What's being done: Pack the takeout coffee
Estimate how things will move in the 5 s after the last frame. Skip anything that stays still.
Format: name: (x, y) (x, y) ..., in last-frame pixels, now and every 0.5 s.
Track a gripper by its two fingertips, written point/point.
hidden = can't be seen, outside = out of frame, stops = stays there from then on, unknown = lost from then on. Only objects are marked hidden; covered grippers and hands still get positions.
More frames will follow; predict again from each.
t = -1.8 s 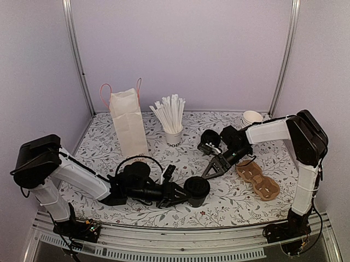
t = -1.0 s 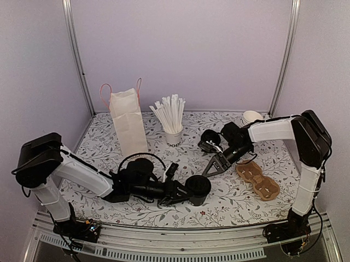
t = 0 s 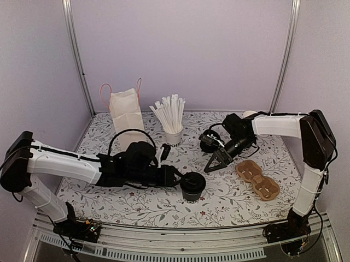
robot's left gripper: (176, 179)/(184, 178) (169, 182)/(175, 180) (174, 180)/(179, 178) (180, 181)/(185, 178) (182, 184)/(185, 182) (183, 182)/(185, 180) (182, 171)/(186, 171) (179, 184)/(187, 184) (179, 195)/(185, 193) (181, 192)/(185, 190) (181, 193)/(184, 189)
robot's right gripper: (206, 171)/(206, 170) (208, 173)/(209, 172) (209, 177)/(210, 176) (207, 177)/(207, 177) (207, 178)/(208, 180) (207, 178)/(208, 180) (208, 178)/(209, 178) (209, 178)/(209, 178) (209, 178)/(209, 178) (205, 172)/(206, 171) (204, 173)/(205, 173)

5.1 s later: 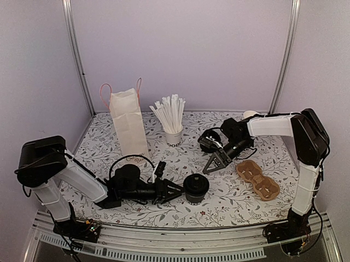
robot's left gripper: (181, 193)/(184, 190) (184, 192)/(188, 189) (186, 192)/(190, 188) (188, 194)/(190, 191) (190, 191)/(192, 188) (191, 172)/(197, 170) (183, 168)/(193, 168) (180, 164)/(190, 166) (162, 150)/(180, 154) (159, 112)/(177, 116) (148, 120)/(164, 122)
robot's right gripper: (204, 173)/(204, 173) (203, 175)/(202, 175) (203, 177)/(202, 177) (203, 179)/(203, 180) (204, 177)/(204, 177) (204, 172)/(203, 170) (205, 169)/(205, 166) (211, 171)/(210, 164) (213, 167)/(211, 151) (201, 194)/(195, 172) (196, 192)/(191, 171)

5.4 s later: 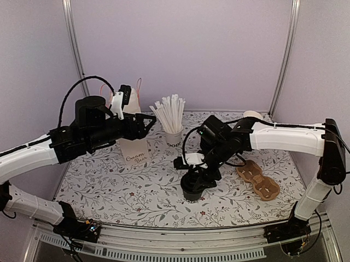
black lidded coffee cup: (192, 186) (202, 175) (237, 155) (280, 148) (282, 153) stops
white paper bag with orange handles: (130, 127) (130, 127) (130, 127) (130, 127) (130, 127) (130, 127) (130, 127) (130, 127) (126, 128) (113, 138) (134, 147)
robot's left gripper: (140, 117)/(155, 119) (132, 116)/(146, 115) (127, 115)/(141, 114) (124, 117)/(138, 116) (109, 109)/(125, 106) (95, 101)/(111, 97) (99, 103)/(111, 98) (111, 105)/(116, 103) (113, 102)/(113, 102) (105, 107)/(105, 107) (126, 109)/(126, 109)
robot's right gripper: (194, 190)/(190, 173) (196, 186)/(193, 170) (238, 141)/(243, 126) (279, 144)/(288, 137) (278, 148)/(287, 143) (277, 144)/(289, 138) (275, 134)/(286, 129) (275, 132)/(285, 127) (275, 134)/(285, 129) (274, 134)/(283, 130) (273, 134)/(282, 130)

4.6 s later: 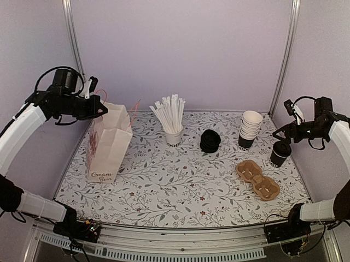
white paper bag with orange handles: (109, 142) (143, 149) (149, 171) (152, 174) (151, 174) (148, 173) (145, 173) (146, 173) (149, 174) (152, 174) (150, 172)
brown cardboard cup carrier: (258, 180) (258, 180) (258, 180) (258, 180) (258, 180) (258, 180) (258, 180) (257, 173) (252, 133) (241, 108) (224, 145)
robot's left gripper: (107, 111)/(107, 111) (130, 111)/(130, 111) (129, 144)/(132, 145) (117, 136)/(125, 137) (111, 141)/(127, 143) (102, 142)/(120, 141) (99, 143)/(117, 142) (100, 143)/(117, 142) (97, 136)/(115, 137) (104, 141)/(118, 142) (122, 156)/(136, 158)
robot's right gripper: (274, 134)/(282, 130) (273, 134)/(281, 131) (271, 133)/(278, 130) (269, 138)/(276, 134) (260, 179)/(265, 167) (258, 180)/(264, 173) (255, 183)/(261, 177) (256, 176)/(259, 171) (251, 140)/(254, 134) (246, 97)/(247, 89) (234, 96)/(234, 87)

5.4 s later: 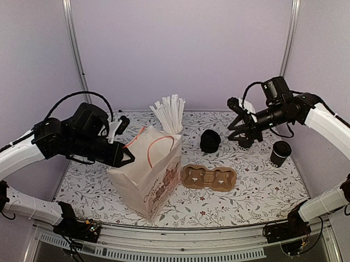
white paper bag with orange handles: (149, 170) (149, 164) (153, 163) (150, 162) (143, 162) (141, 162) (142, 162) (135, 163) (123, 168) (119, 167) (125, 159)
brown cardboard cup carrier: (209, 178) (210, 178) (215, 176) (217, 175) (217, 175) (217, 175) (217, 175) (220, 170) (220, 160) (218, 151) (219, 126)
robot's left gripper: (130, 159)/(134, 160) (131, 151)/(131, 151) (139, 148)/(139, 148) (137, 143)/(143, 149) (132, 139)/(140, 144) (131, 137)/(139, 142) (129, 138)/(137, 143) (126, 131)/(136, 137) (112, 130)/(126, 136) (103, 139)/(113, 141) (135, 137)/(137, 137)
robot's right gripper: (228, 139)/(228, 130) (219, 176)/(219, 169) (216, 171)/(217, 164) (218, 175)/(217, 163) (220, 173)/(216, 162) (219, 176)/(215, 166) (219, 179)/(216, 171) (221, 174)/(219, 167) (222, 162)/(220, 156) (220, 157)/(218, 151) (219, 128)/(218, 120)

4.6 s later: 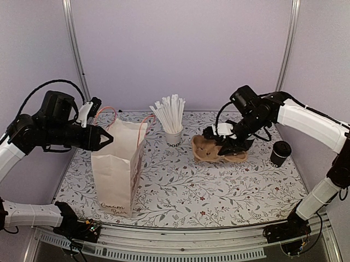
white paper bag with orange handles: (119, 166) (126, 158) (140, 169) (150, 177) (174, 174) (167, 167) (151, 165) (149, 164) (164, 168) (187, 173) (198, 179)
brown cardboard cup carrier: (218, 150) (219, 122) (223, 116) (228, 108) (238, 100) (240, 103) (233, 107) (231, 108) (232, 101) (233, 91) (235, 86)
robot's left gripper: (105, 138)/(113, 140) (139, 136)/(141, 137) (158, 126)/(158, 127) (174, 120)/(173, 120) (183, 132)/(183, 132) (165, 126)/(168, 131) (139, 115)/(151, 122) (128, 115)/(138, 118) (158, 114)/(158, 114) (189, 116)/(190, 116) (194, 122)/(197, 125)
robot's right gripper: (219, 154)/(217, 147) (219, 127)/(218, 119) (223, 122)/(223, 113) (228, 113)/(228, 105) (238, 104)/(239, 96) (241, 107)/(242, 99) (232, 113)/(233, 104) (231, 113)/(232, 105) (233, 102)/(234, 94) (234, 92)/(235, 84) (235, 92)/(236, 83)

